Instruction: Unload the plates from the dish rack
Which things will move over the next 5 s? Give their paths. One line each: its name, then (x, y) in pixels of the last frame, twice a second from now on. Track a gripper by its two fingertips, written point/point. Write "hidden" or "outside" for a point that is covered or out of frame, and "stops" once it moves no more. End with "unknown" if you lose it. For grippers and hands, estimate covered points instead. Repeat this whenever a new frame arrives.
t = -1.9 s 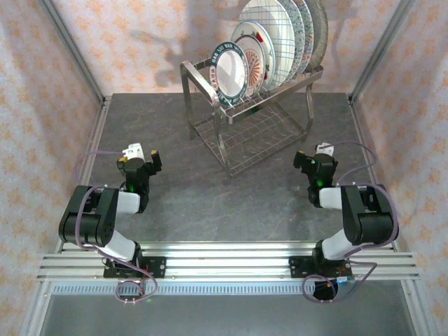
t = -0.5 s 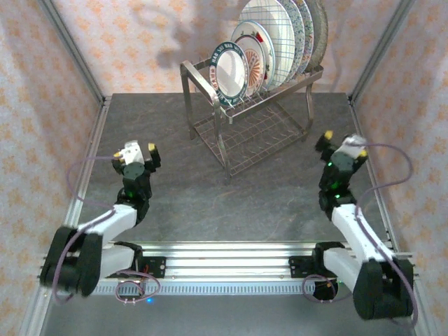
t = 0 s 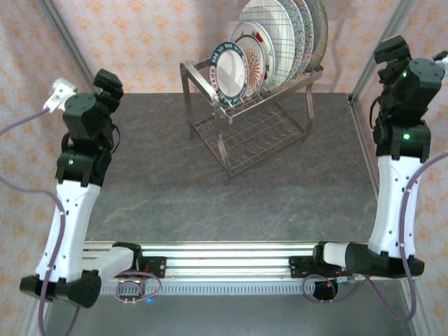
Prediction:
gray speckled plate: (305, 29) (305, 29) (305, 29) (305, 29) (305, 29) (305, 29) (305, 29) (305, 28) (306, 27) (309, 25) (314, 22)
robot's left gripper: (88, 101)/(104, 75) (144, 107)/(167, 91) (157, 107)/(180, 99) (160, 103)/(182, 98) (157, 87)/(175, 86) (158, 86)/(175, 85) (158, 86)/(175, 84) (158, 86)/(175, 83) (159, 85)/(175, 83) (161, 86)/(176, 84) (162, 82)/(177, 81)
robot's right gripper: (396, 43)/(409, 74) (343, 37)/(366, 46) (324, 57)/(342, 53) (321, 47)/(334, 43) (318, 41)/(329, 37) (314, 39)/(321, 37) (316, 37)/(319, 36) (316, 34)/(319, 33) (319, 31)/(322, 31) (326, 26)/(328, 25) (329, 22)/(332, 22)

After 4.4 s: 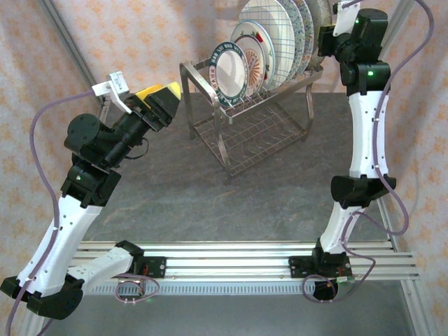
gray speckled plate: (308, 25) (313, 22) (317, 20) (322, 17) (339, 14) (349, 34) (368, 61) (365, 104) (344, 133) (331, 142) (318, 150)
robot's left gripper: (160, 85)/(176, 84) (161, 84)/(176, 82) (162, 77)/(176, 77) (161, 73)/(175, 72) (169, 75)/(182, 73) (194, 92)/(205, 93) (232, 132)/(244, 136) (254, 159)/(267, 158) (261, 176)/(273, 169) (271, 182)/(280, 171) (274, 181)/(281, 171)
robot's right gripper: (324, 27)/(326, 27) (329, 22)/(331, 22) (331, 21)/(334, 21) (341, 15)/(344, 15) (363, 13)/(366, 12) (375, 40)/(378, 40) (392, 77)/(395, 77) (387, 117)/(390, 118) (366, 145)/(368, 146) (346, 158)/(348, 160) (338, 163)/(339, 165)

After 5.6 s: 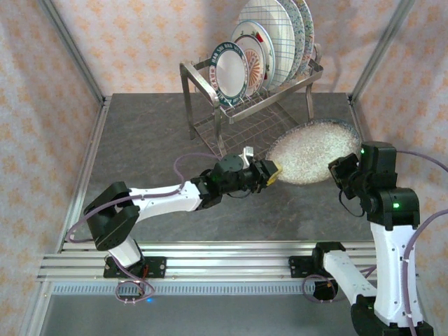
gray speckled plate: (314, 152) (311, 151) (295, 171) (300, 183) (307, 193) stops
robot's left gripper: (279, 172)/(281, 169) (277, 168)/(278, 166) (266, 176)/(266, 175) (270, 184)/(271, 183) (280, 191)/(281, 190) (282, 190)/(283, 189) (281, 191)/(282, 190) (279, 192)/(280, 191) (276, 193)/(281, 190) (272, 197)/(279, 193) (263, 195)/(277, 189)
robot's right gripper: (334, 165)/(335, 167) (329, 162)/(333, 170) (344, 153)/(356, 170) (331, 149)/(344, 161) (326, 154)/(339, 165) (323, 156)/(336, 167) (320, 158)/(333, 168) (317, 158)/(330, 170) (316, 157)/(329, 169) (315, 156)/(328, 168) (322, 145)/(336, 156)

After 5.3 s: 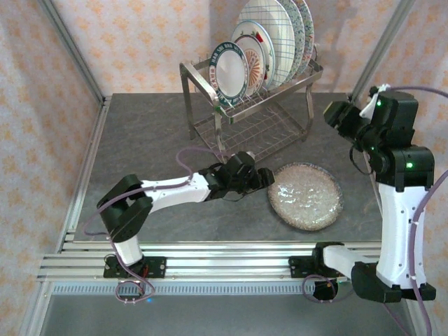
multicolored patterned plate: (290, 34) (290, 34) (290, 34) (290, 34) (290, 34) (290, 34) (290, 33) (291, 31) (298, 26) (310, 22) (322, 18)
robot's left gripper: (258, 185)/(272, 179) (244, 151)/(259, 147) (212, 94)/(230, 97) (206, 82)/(228, 88) (207, 82)/(228, 88) (208, 83)/(229, 89) (208, 82)/(229, 89) (208, 81)/(229, 87) (208, 80)/(228, 86) (209, 80)/(229, 86) (211, 81)/(231, 88)
robot's right gripper: (331, 110)/(345, 120) (323, 55)/(340, 57) (303, 54)/(318, 48) (310, 46)/(319, 42) (306, 41)/(311, 39) (304, 39)/(307, 38) (305, 36)/(306, 35) (307, 32)/(308, 32) (315, 27)/(315, 27) (330, 20)/(330, 20) (345, 16)/(345, 16)

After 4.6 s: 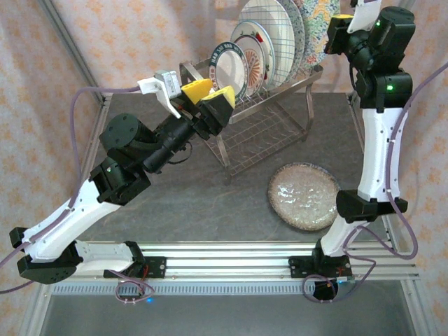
multicolored patterned plate: (312, 21) (324, 17) (347, 20) (363, 27) (367, 45) (365, 72) (358, 96) (350, 105) (343, 113) (338, 125) (332, 137)
robot's left gripper: (210, 80)/(230, 87) (212, 81)/(231, 87) (231, 90)/(250, 96) (256, 105)/(274, 111) (282, 117)/(297, 119) (296, 129)/(309, 124) (309, 134)/(317, 124) (313, 135)/(318, 127) (312, 125)/(312, 124) (307, 129)/(307, 127) (304, 140)/(304, 140)
robot's right gripper: (333, 18)/(333, 18) (348, 16)/(348, 16) (367, 19)/(368, 19) (392, 38)/(392, 38) (389, 61)/(390, 61) (394, 92)/(394, 92) (386, 115)/(386, 115) (373, 122)/(373, 122) (374, 127)/(374, 127) (363, 128)/(370, 136) (376, 126)/(393, 142)

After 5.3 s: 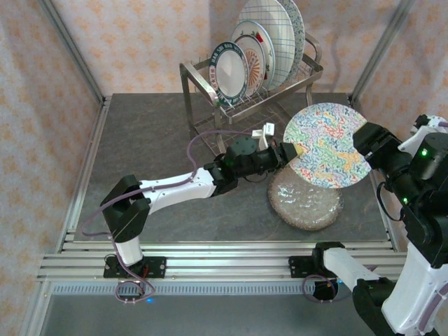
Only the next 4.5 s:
multicolored patterned plate: (328, 145) (315, 167) (313, 181) (310, 185) (308, 189) (305, 193) stops
robot's left gripper: (300, 150)/(301, 149) (289, 168)/(290, 168) (288, 182)/(289, 182) (286, 187)/(286, 187) (284, 193)/(284, 193) (285, 195)/(285, 194) (286, 195)/(286, 194) (286, 196)/(287, 195) (283, 199)/(291, 194) (281, 199)/(292, 193)
robot's right gripper: (362, 126)/(380, 138) (347, 134)/(365, 145) (336, 152)/(352, 164) (335, 158)/(350, 169) (333, 158)/(348, 170) (332, 159)/(346, 170) (331, 158)/(345, 170) stops

